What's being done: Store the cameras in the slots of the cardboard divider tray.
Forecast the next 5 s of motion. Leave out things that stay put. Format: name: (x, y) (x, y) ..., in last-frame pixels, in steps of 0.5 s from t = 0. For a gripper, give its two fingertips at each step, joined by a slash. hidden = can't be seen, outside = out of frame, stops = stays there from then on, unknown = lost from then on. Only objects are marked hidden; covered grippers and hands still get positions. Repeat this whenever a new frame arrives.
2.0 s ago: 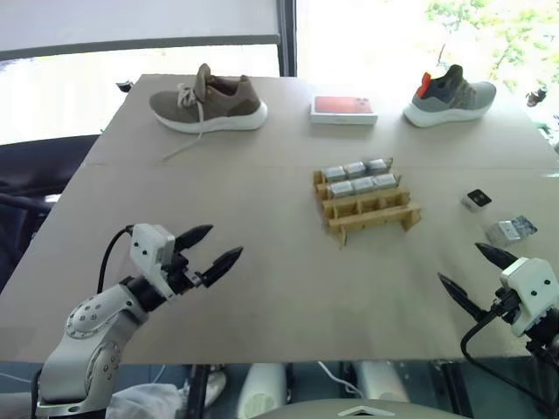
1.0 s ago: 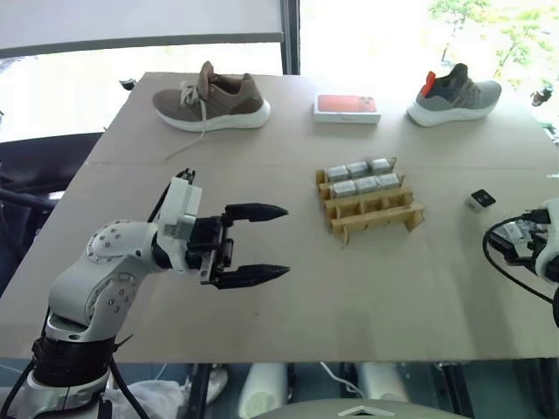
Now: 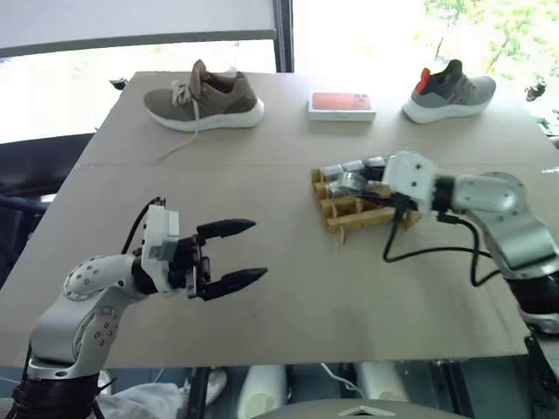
small silver camera: (351, 182) (344, 204) (347, 203) (351, 205) (351, 209) (350, 214) (353, 215) (353, 214) (350, 214) (348, 214) (345, 214)
small silver camera with dark face: hidden (525, 227) (522, 226) (523, 226) (523, 226) (522, 226) (526, 227) (525, 227) (521, 227) (460, 215) (383, 200)
small camera with black face: hidden hidden hidden hidden hidden hidden (480, 199) (479, 198) (476, 197) (473, 197) (469, 196)
left gripper: (256, 223)/(267, 270) (234, 234)/(251, 281) (230, 237)/(248, 284) (229, 237)/(249, 284) (228, 239)/(249, 285) (227, 242)/(249, 288) (248, 225)/(266, 272) (266, 217)/(281, 266) (275, 214)/(286, 265) (291, 205)/(306, 240) (312, 196)/(330, 208)
right gripper: (348, 193)/(356, 172) (339, 214)/(340, 194) (342, 213)/(342, 193) (347, 215)/(346, 195) (348, 219)/(341, 197) (348, 224)/(331, 197) (409, 207)/(422, 176) (475, 215)/(504, 196) (505, 229)/(533, 219) (445, 222)/(467, 203) (371, 215)/(388, 183)

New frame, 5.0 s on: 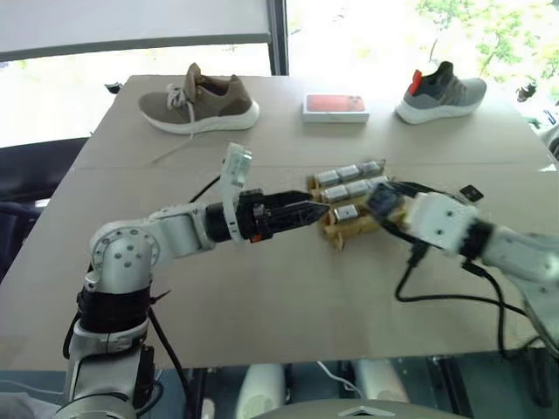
small silver camera: (345, 214) (353, 215) (362, 216) (358, 216) (355, 215) (354, 215) (348, 213) (347, 212) (343, 201) (347, 198) (349, 199)
small silver camera with dark face: (383, 200) (365, 186) (346, 173) (373, 191) (376, 200) (377, 203) (371, 201) (370, 200) (365, 194) (368, 193) (371, 193)
small camera with black face: (469, 196) (479, 202) (490, 207) (485, 203) (482, 200) (480, 200) (473, 196) (471, 196) (476, 197) hidden hidden
cardboard divider tray: (360, 204) (369, 205) (377, 207) (373, 205) (370, 205) (369, 205) (363, 203) (362, 203) (358, 192) (362, 190) (364, 190)
left gripper: (312, 196)/(330, 208) (328, 182)/(342, 194) (344, 169)/(354, 180) (378, 186)/(385, 197) (377, 197)/(385, 210) (378, 200)/(383, 214) (374, 197)/(376, 212) (373, 197)/(374, 211) (365, 183)/(375, 204) (340, 174)/(356, 201) (292, 189)/(313, 224)
right gripper: (371, 215)/(388, 183) (376, 226)/(396, 190) (380, 238)/(404, 196) (410, 232)/(446, 194) (418, 233)/(457, 196) (413, 227)/(452, 191) (408, 227)/(445, 192) (417, 241)/(451, 203) (421, 242)/(454, 203) (435, 221)/(475, 198) (460, 194)/(510, 196)

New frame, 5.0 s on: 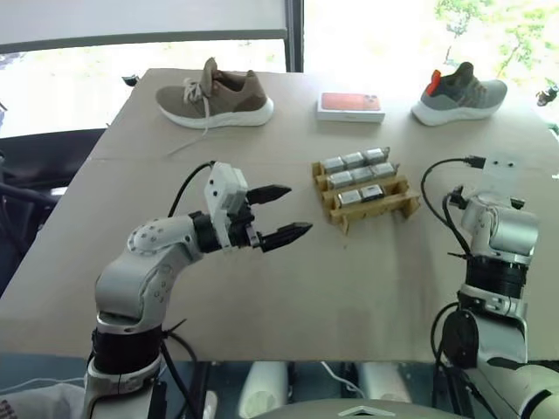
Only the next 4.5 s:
small camera with black face: hidden hidden hidden hidden (351, 187) (348, 183) (357, 179) (366, 176) (381, 177) (386, 184)
left gripper: (292, 189)/(313, 224) (287, 189)/(308, 230) (279, 186)/(296, 231) (288, 178)/(302, 213) (314, 176)/(330, 191) (339, 171)/(351, 179) (353, 169)/(363, 178) (368, 166)/(376, 177) (382, 170)/(385, 183) (388, 179)/(386, 192)
right gripper: (460, 194)/(510, 196) (460, 194)/(500, 194) (463, 195)/(492, 195) (427, 198)/(450, 187) (365, 202)/(382, 174) (345, 206)/(361, 169) (374, 215)/(396, 177) (403, 225)/(431, 185) (415, 231)/(450, 191) (419, 231)/(459, 193)

